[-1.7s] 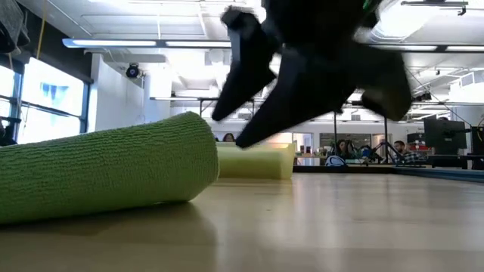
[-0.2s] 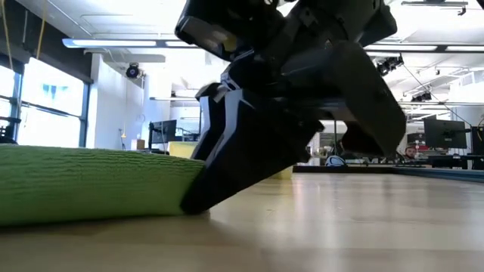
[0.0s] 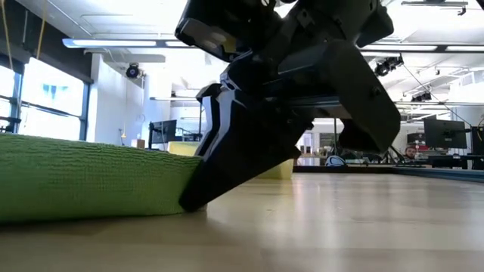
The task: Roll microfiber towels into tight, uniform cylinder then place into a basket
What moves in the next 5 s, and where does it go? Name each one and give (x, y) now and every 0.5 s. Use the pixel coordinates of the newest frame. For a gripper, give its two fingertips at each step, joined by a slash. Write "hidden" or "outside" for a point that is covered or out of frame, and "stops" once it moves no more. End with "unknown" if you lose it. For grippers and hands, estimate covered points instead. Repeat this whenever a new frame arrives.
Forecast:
rolled green microfiber towel: (83, 179) (86, 182) (88, 183) (91, 181) (91, 182) (96, 186) (105, 189) (114, 185) (148, 174) (209, 119) (235, 119)
robot's left gripper: outside outside outside outside outside (21, 209)/outside (114, 192)/(97, 193) (81, 161)/(47, 149) (6, 69)/outside outside (52, 97)/(6, 82)
robot's right gripper: (198, 223)/(197, 221) (200, 224)/(200, 224) (201, 222)/(199, 222) (245, 150)/(238, 149) (88, 63)/(91, 58) (52, 151)/(67, 132) (113, 216)/(118, 186) (155, 238)/(158, 223) (163, 230)/(163, 229) (211, 119)/(211, 119) (235, 109)/(236, 109)

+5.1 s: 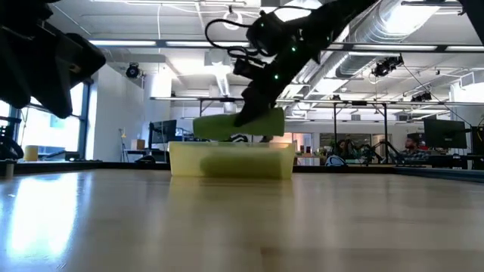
rolled green microfiber towel: (239, 125) (241, 142) (244, 150) stops
robot's left gripper: (63, 101)/(22, 89) (94, 111)/(65, 102) (104, 111)/(78, 101) (108, 106)/(84, 95) (155, 36)/(146, 22) (133, 16)/(129, 7) (114, 37)/(113, 28) (128, 84)/(126, 73) (124, 121)/(125, 115) (122, 130)/(122, 124) (121, 131)/(121, 124)
robot's right gripper: (237, 120)/(238, 120) (237, 139)/(237, 139) (241, 151)/(242, 150) (248, 122)/(252, 122) (298, 56)/(299, 65) (342, 59)/(337, 76) (353, 74)/(348, 88) (354, 77)/(349, 92) (356, 90)/(351, 103) (365, 115)/(361, 124) (374, 96)/(367, 109)

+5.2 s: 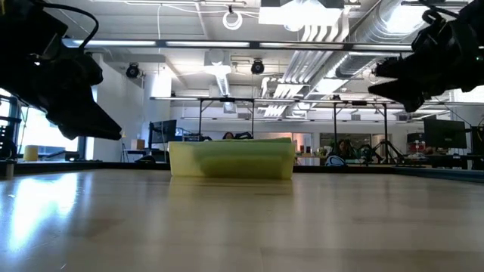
robot's left gripper: (122, 130)/(121, 124) (133, 93)/(134, 83) (131, 75)/(133, 64) (126, 80)/(131, 70) (122, 82)/(128, 74) stops
robot's right gripper: (375, 77)/(368, 92) (374, 63)/(368, 79) (365, 77)/(368, 89) (372, 89)/(382, 98) (381, 93)/(394, 101) stops

